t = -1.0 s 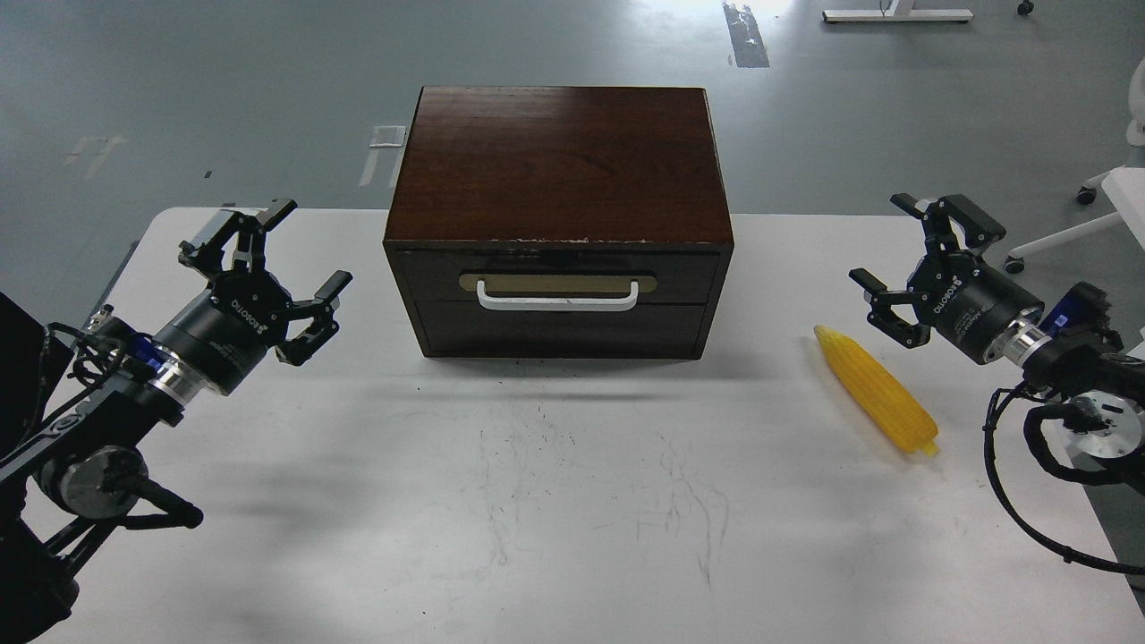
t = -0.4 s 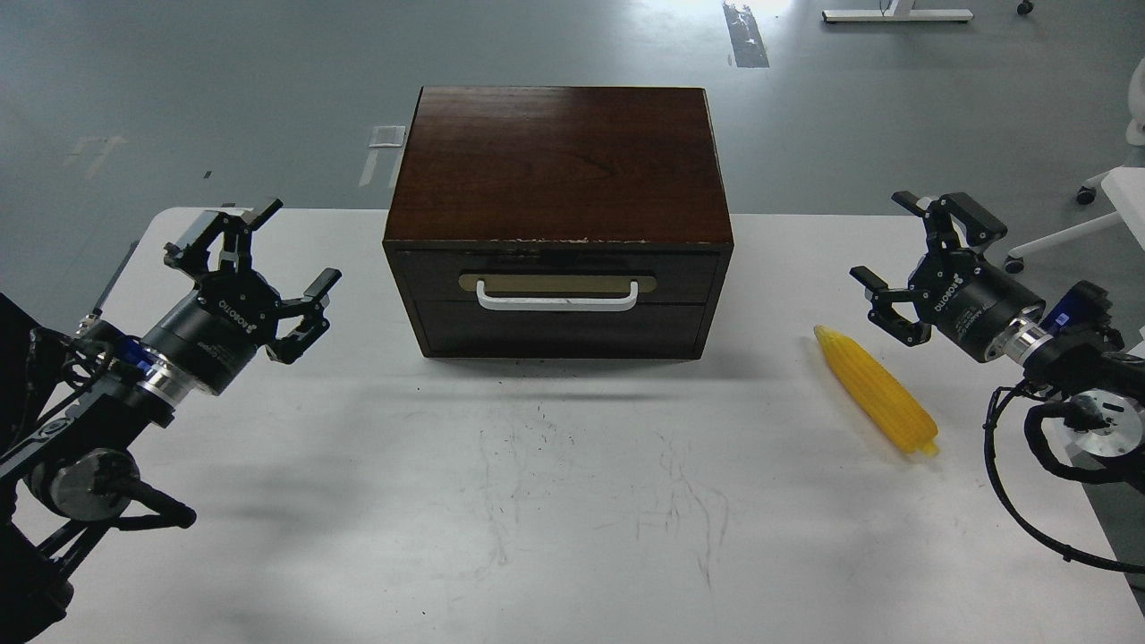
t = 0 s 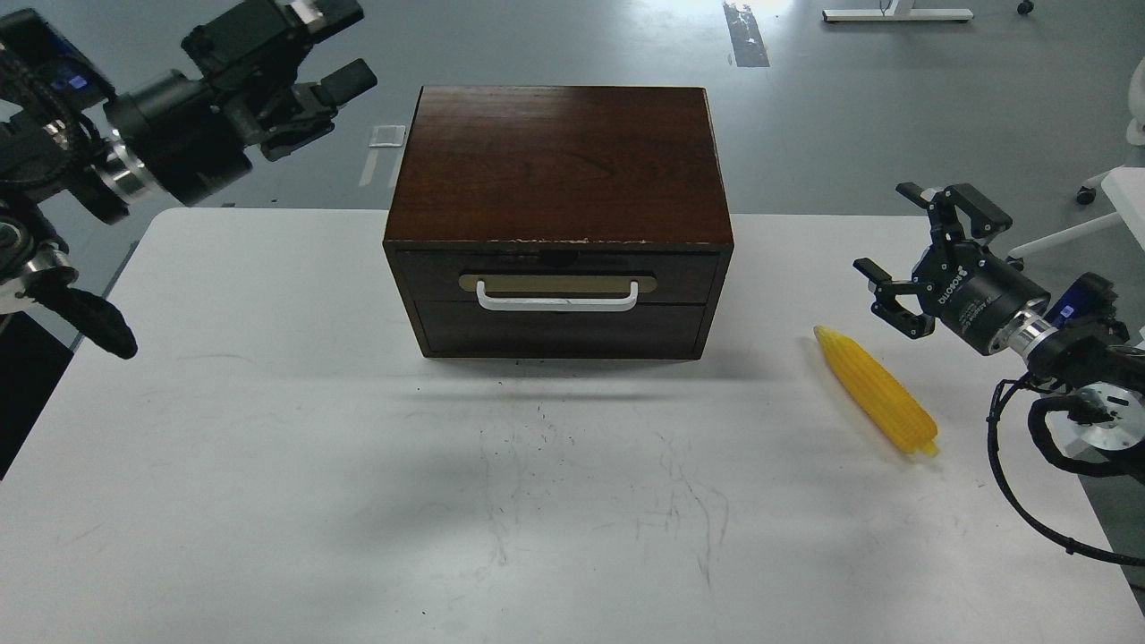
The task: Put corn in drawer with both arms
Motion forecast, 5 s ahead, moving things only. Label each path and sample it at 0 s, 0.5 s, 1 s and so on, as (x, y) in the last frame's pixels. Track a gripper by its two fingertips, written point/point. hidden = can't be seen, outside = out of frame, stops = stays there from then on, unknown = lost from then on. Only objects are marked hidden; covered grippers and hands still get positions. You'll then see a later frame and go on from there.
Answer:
wooden drawer with white handle: (558, 276) (558, 276) (558, 276) (558, 276) (558, 276) (558, 276) (558, 278) (558, 299) (556, 315) stops
robot's left gripper: outside/(362, 59) (674, 265)/(634, 197) (629, 344)/(608, 267) (598, 359)/(580, 283) (588, 369)/(570, 295) (584, 379)/(568, 305) (590, 387)/(574, 313) (607, 444)/(601, 360) (595, 471)/(594, 382) (690, 279)/(649, 241) (359, 48)/(402, 136)
robot's right gripper: (907, 190)/(866, 259) (913, 187)/(872, 256) (917, 186)/(876, 255) (918, 186)/(876, 255) (917, 188)/(876, 257) (917, 188)/(876, 257) (918, 188)/(876, 257) (919, 188)/(877, 257) (919, 189)/(877, 258) (934, 188)/(892, 257) (921, 205)/(903, 274)

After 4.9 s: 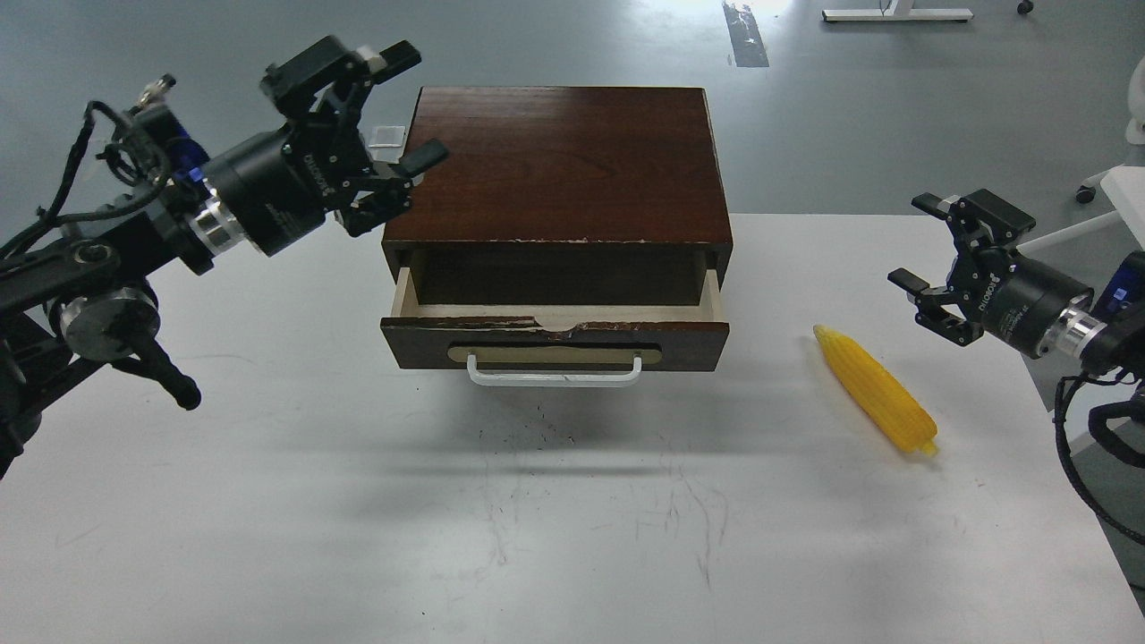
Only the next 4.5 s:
yellow corn cob: (877, 390) (877, 390) (877, 390) (878, 389) (867, 264) (703, 182) (548, 238) (528, 273) (560, 301) (572, 312)
robot's left gripper: (414, 39)/(446, 130) (247, 115)/(312, 189) (250, 115)/(316, 189) (250, 111)/(316, 185) (249, 110)/(315, 185) (242, 103)/(310, 178) (228, 94)/(298, 170) stops
robot's right gripper: (924, 201)/(898, 271) (904, 287)/(940, 322) (899, 370)/(954, 367) (876, 399)/(893, 396) (878, 319)/(879, 319) (724, 143)/(726, 142) (562, 248)/(563, 246) (562, 296)/(568, 257) (560, 305)/(573, 229) (573, 95)/(631, 81)

